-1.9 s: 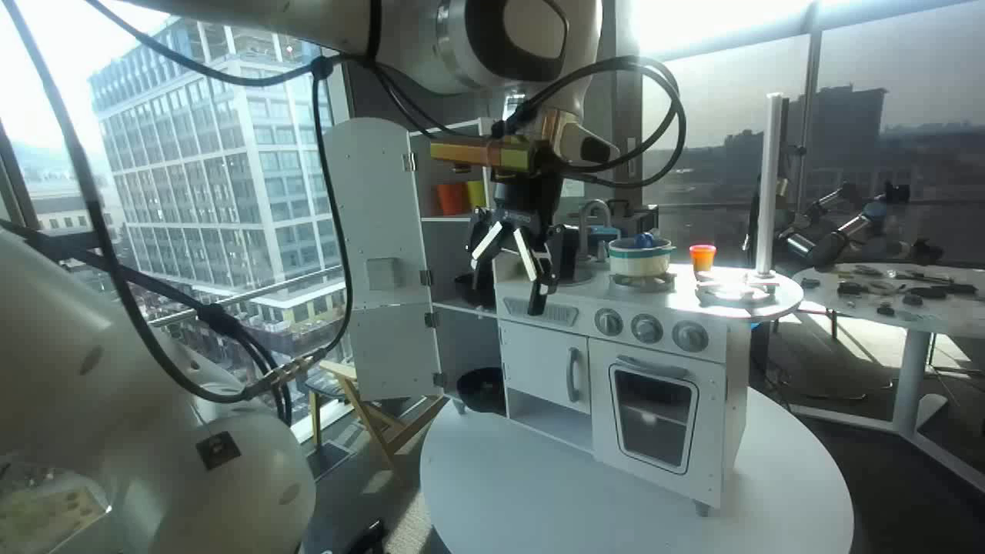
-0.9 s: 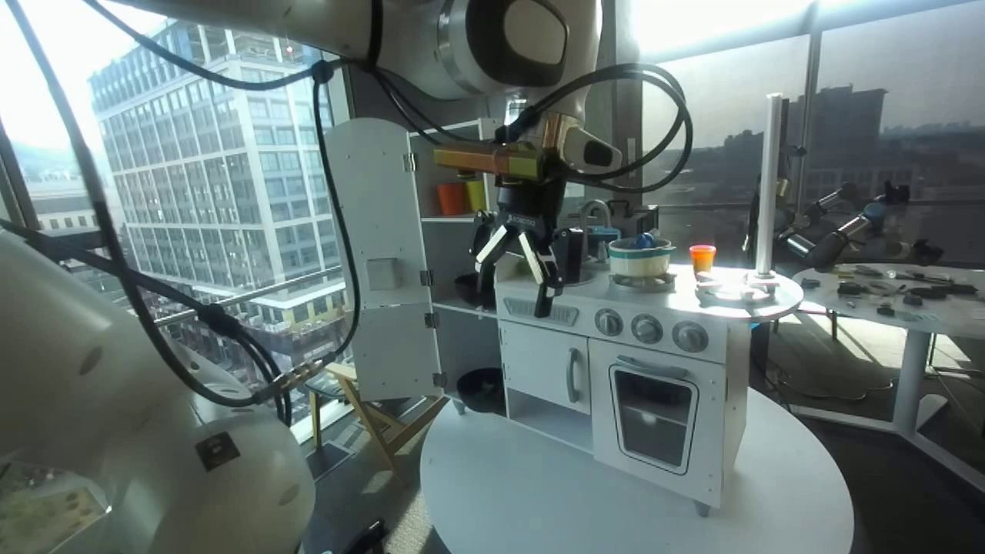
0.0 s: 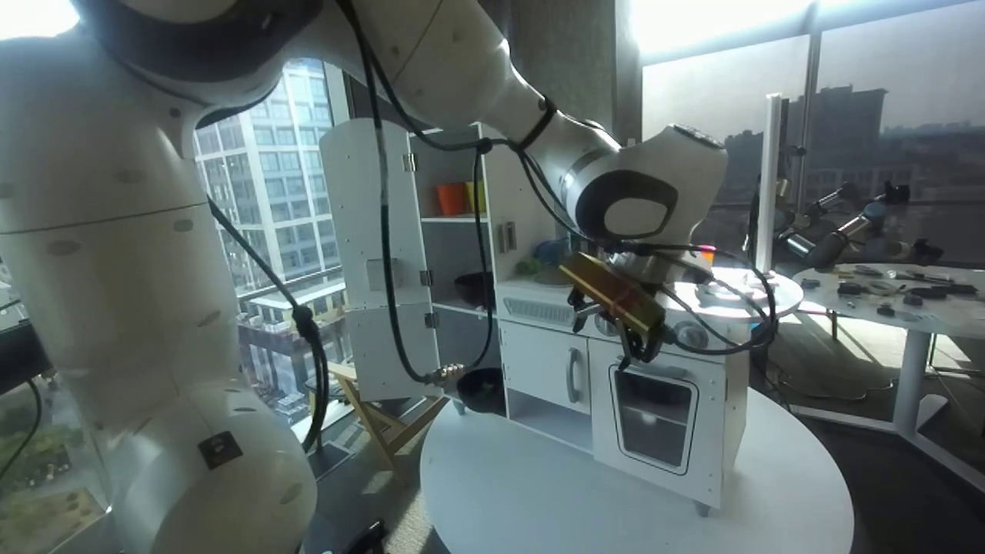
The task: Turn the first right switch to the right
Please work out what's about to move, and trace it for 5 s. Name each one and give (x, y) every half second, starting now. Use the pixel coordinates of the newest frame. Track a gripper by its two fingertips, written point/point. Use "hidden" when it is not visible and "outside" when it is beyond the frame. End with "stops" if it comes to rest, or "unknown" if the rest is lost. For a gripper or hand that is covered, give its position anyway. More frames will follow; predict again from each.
gripper: (623, 366)/(580, 331) (677, 383)/(639, 346) (701, 377)/(660, 344) (695, 360)/(653, 332) (707, 361)/(663, 334) (706, 369)/(662, 341) (732, 358)/(685, 330) (727, 377)/(675, 353) (725, 357)/(672, 339) (712, 340)/(661, 326) (714, 339)/(663, 327)

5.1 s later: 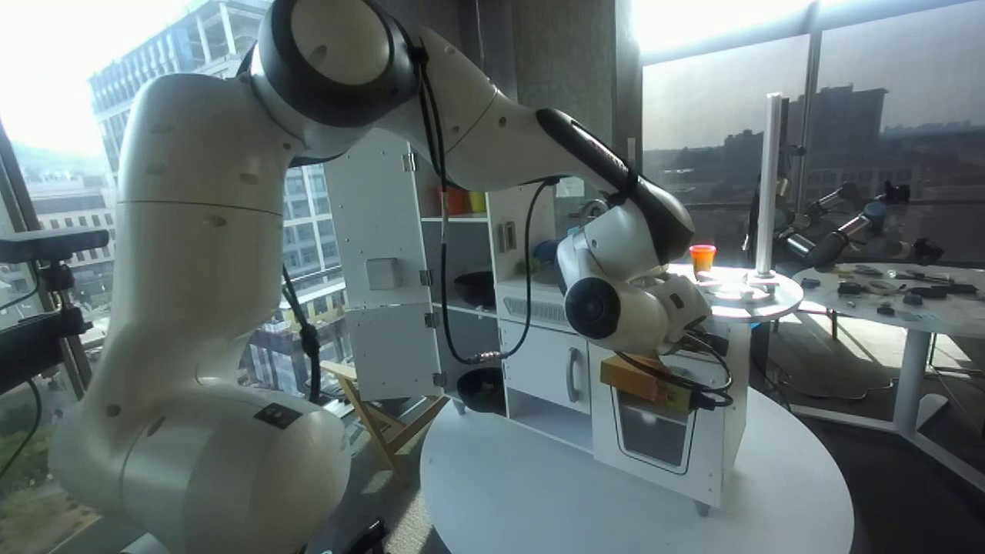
gripper: (713, 345)/(662, 332) (713, 349)/(671, 339) (702, 344)/(679, 339) (699, 345)/(677, 338) (697, 346)/(675, 337) (689, 350)/(667, 339) (688, 351)/(668, 338) (686, 352)/(667, 336) (683, 352)/(666, 335) (680, 353)/(661, 331) (677, 362)/(637, 329)

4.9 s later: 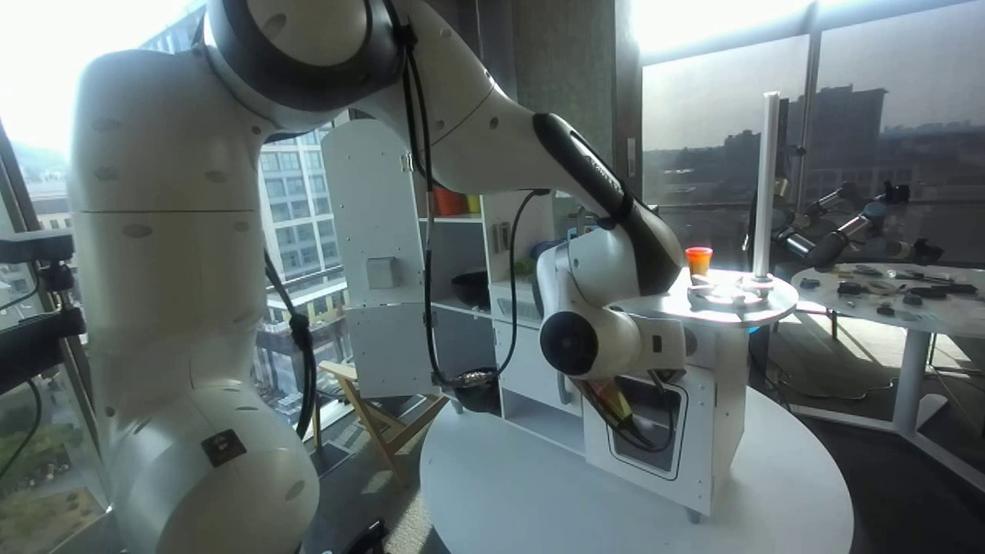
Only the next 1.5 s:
gripper: (672, 360)/(637, 326) (728, 361)/(675, 333) (735, 385)/(672, 370) (660, 380)/(605, 377)

